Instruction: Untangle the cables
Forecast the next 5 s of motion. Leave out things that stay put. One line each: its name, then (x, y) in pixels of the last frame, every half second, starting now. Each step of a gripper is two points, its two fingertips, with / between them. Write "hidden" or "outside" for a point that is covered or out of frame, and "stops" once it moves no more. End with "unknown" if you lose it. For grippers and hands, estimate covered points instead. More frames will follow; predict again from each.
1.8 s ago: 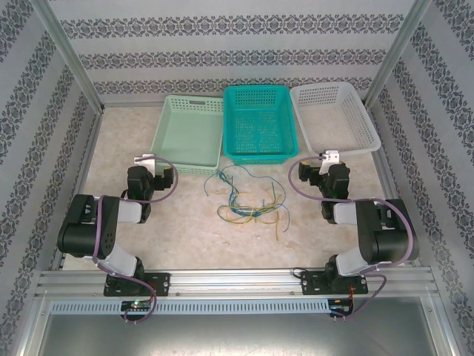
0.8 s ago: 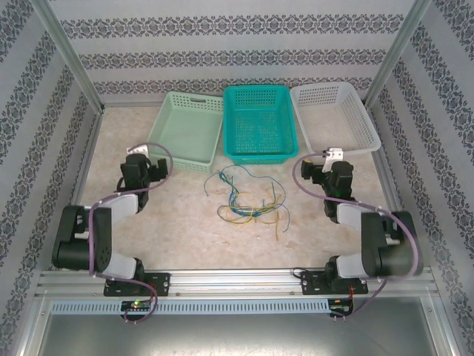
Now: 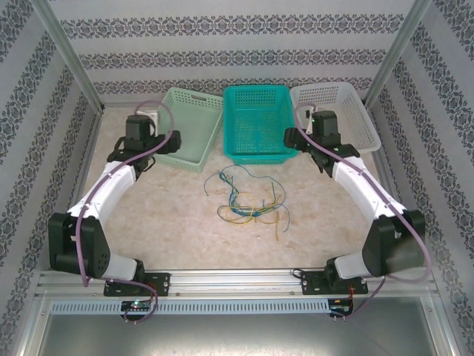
light green basket: (184, 129) (182, 130) (181, 130) (175, 131) (171, 133) stops
yellow cable: (265, 212) (265, 212) (265, 212) (265, 212) (265, 212) (264, 210) (257, 202) (254, 195) (255, 192) (260, 187) (281, 175)
yellow cable: (250, 211) (250, 211) (250, 211) (250, 211) (250, 211) (249, 210) (242, 204) (239, 201) (241, 201) (247, 201) (267, 198)
yellow cable: (248, 215) (248, 215) (248, 215) (248, 215) (248, 215) (248, 214) (246, 208) (246, 205) (250, 205) (255, 205) (268, 204)
blue cables: (247, 197) (247, 197) (247, 197) (247, 197) (247, 197) (246, 197) (240, 196) (238, 196) (240, 197) (245, 199) (257, 202)
green cables: (245, 200) (245, 200) (245, 200) (245, 200) (245, 200) (244, 199) (236, 195) (233, 193) (235, 194) (238, 196) (249, 200)
robot's left gripper: (150, 134)/(176, 134) (189, 147)/(208, 152) (200, 150)/(208, 153) (198, 154)/(199, 154) (199, 152)/(201, 151) (193, 157)/(211, 153) (188, 153)/(209, 151) (220, 140)/(237, 146) (247, 161)/(257, 166) (255, 168)/(255, 168) (250, 171)/(250, 171)
robot's right gripper: (300, 130)/(322, 135) (295, 135)/(314, 138) (295, 140)/(313, 143) (291, 155)/(310, 158) (289, 185)/(304, 188) (283, 190)/(294, 193) (285, 188)/(285, 188) (273, 166)/(273, 166) (272, 163)/(272, 163) (281, 155)/(281, 155) (312, 147)/(313, 147)

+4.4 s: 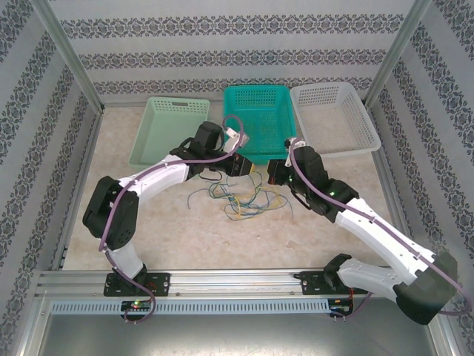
yellow cable: (256, 190) (277, 178) (283, 173) (268, 179) (265, 180) (263, 180) (263, 180) (264, 180) (264, 179) (267, 179) (272, 180)
yellow cable: (243, 202) (263, 199) (271, 200) (264, 204) (261, 204) (261, 204) (261, 204) (261, 205) (262, 207) (266, 208) (273, 209)
yellow cable: (253, 205) (265, 204) (269, 205) (260, 210) (256, 211) (253, 212) (253, 212) (253, 213) (254, 214) (261, 213) (271, 213)
blue cables: (242, 198) (254, 201) (259, 204) (255, 205) (253, 205) (250, 205) (250, 205) (250, 206) (250, 206) (253, 202) (258, 195)
green cables: (236, 195) (247, 199) (252, 202) (250, 203) (247, 203) (245, 203) (245, 203) (245, 203) (245, 203) (246, 200) (247, 194)
robot's left gripper: (254, 166)/(256, 167) (251, 170)/(251, 171) (245, 175)/(248, 176) (233, 160)/(251, 169) (242, 158)/(255, 172) (255, 162)/(260, 171) (258, 171)/(258, 171) (260, 175)/(260, 175) (263, 172)/(263, 172) (263, 170)/(263, 170) (253, 181)/(253, 181)
robot's right gripper: (280, 157)/(280, 157) (302, 150)/(302, 150) (311, 145)/(311, 145) (292, 151)/(292, 151) (281, 151)/(281, 152) (273, 151)/(273, 151) (274, 151)/(274, 151) (277, 152)/(291, 165) (278, 166)/(291, 171) (273, 169)/(276, 170) (292, 161)/(294, 161)

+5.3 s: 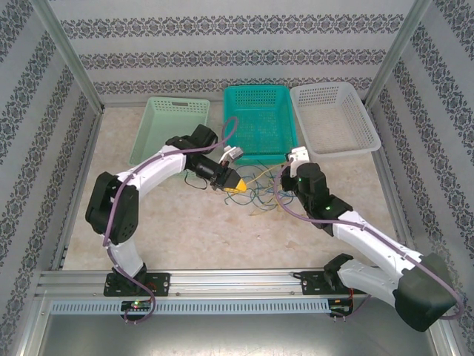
yellow cable: (271, 179) (275, 168) (279, 158) (280, 151) (277, 147) (281, 147) (296, 148) (306, 147) (295, 134) (284, 122) (271, 121)
yellow cable: (270, 200) (272, 197) (271, 194) (270, 192) (264, 192) (263, 188) stops
yellow cable: (269, 204) (269, 202) (269, 199) (267, 197) (259, 197) (258, 195) (255, 197) (252, 199) (250, 200) stops
robot's left gripper: (246, 190)/(246, 190) (239, 175)/(248, 177) (232, 185)/(246, 195) (251, 187)/(260, 197) (254, 183)/(269, 191) (259, 185)/(265, 188) (257, 188)/(257, 188) (254, 192)/(254, 192) stops
robot's right gripper: (298, 159)/(300, 159) (308, 161)/(308, 161) (306, 152)/(306, 152) (297, 153)/(297, 153) (292, 153)/(293, 153) (297, 152)/(297, 153) (320, 157)/(320, 157) (343, 154)/(344, 154) (340, 133)/(340, 133) (312, 128)/(312, 128) (294, 125)/(295, 125)

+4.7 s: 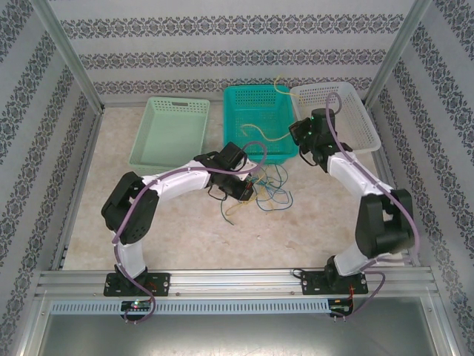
yellow cable: (280, 116) (265, 123) (256, 132) (269, 147) (274, 159) (270, 166) (272, 164) (273, 162) (273, 160) (270, 166) (267, 165)
yellow cable: (248, 202) (248, 202) (248, 202) (248, 202) (248, 202) (248, 205) (252, 210) stops
robot's right gripper: (302, 125)/(302, 125) (294, 123)/(294, 123) (277, 121)/(286, 134) (277, 109)/(290, 123) (274, 106)/(283, 114) (291, 148)/(302, 152) (294, 160)/(304, 163) (301, 162)/(312, 164) (294, 163)/(306, 165) (293, 157)/(305, 159) (288, 164)/(298, 166)

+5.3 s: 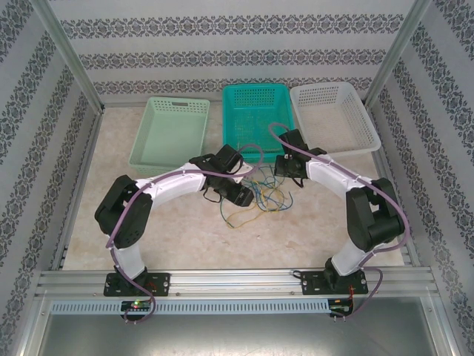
yellow cable: (267, 163) (267, 136) (263, 136) (254, 139) (250, 139) (248, 139) (246, 147) (254, 135) (255, 124) (256, 118) (258, 121)
robot's left gripper: (240, 193)/(251, 200) (222, 182)/(243, 193) (235, 136)/(247, 131) (252, 130)/(253, 114) (251, 118)/(252, 113) (250, 118)/(250, 118) (239, 133)/(244, 135) (215, 108)/(239, 118) (203, 128)/(227, 135) (198, 131)/(222, 137) (204, 145)/(226, 150)
robot's right gripper: (292, 165)/(293, 165) (294, 147)/(294, 147) (280, 142)/(280, 142) (266, 137)/(267, 137) (267, 143)/(268, 143) (271, 155)/(272, 155) (260, 171)/(260, 171) (273, 124)/(273, 124) (274, 108)/(274, 108) (272, 126)/(275, 126) (275, 116)/(300, 119)

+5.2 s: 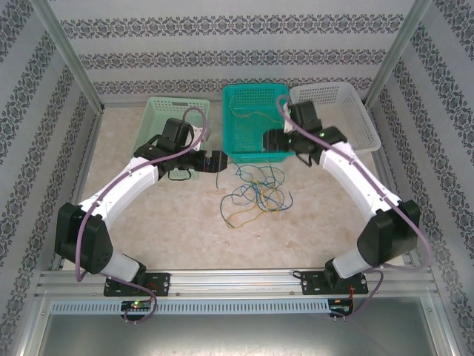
yellow cable: (264, 195) (264, 195) (264, 195) (265, 192) (264, 173) (268, 150) (272, 128) (264, 125) (260, 132) (256, 139) (256, 156)
robot's left gripper: (206, 159)/(227, 161) (209, 163)/(230, 164) (210, 162)/(230, 164) (211, 161)/(231, 163) (218, 157)/(236, 160) (222, 154)/(240, 158) (226, 150)/(244, 155) (240, 134)/(256, 143) (250, 130)/(263, 140) (251, 133)/(252, 134) (241, 124)/(241, 125)
robot's right gripper: (276, 136)/(296, 137) (265, 197)/(277, 195) (270, 197)/(272, 196) (275, 184)/(276, 184) (278, 161)/(278, 161) (290, 129)/(290, 129) (285, 115)/(285, 116) (275, 109)/(275, 109) (271, 115)/(271, 115) (269, 135)/(269, 136) (278, 177)/(278, 177)

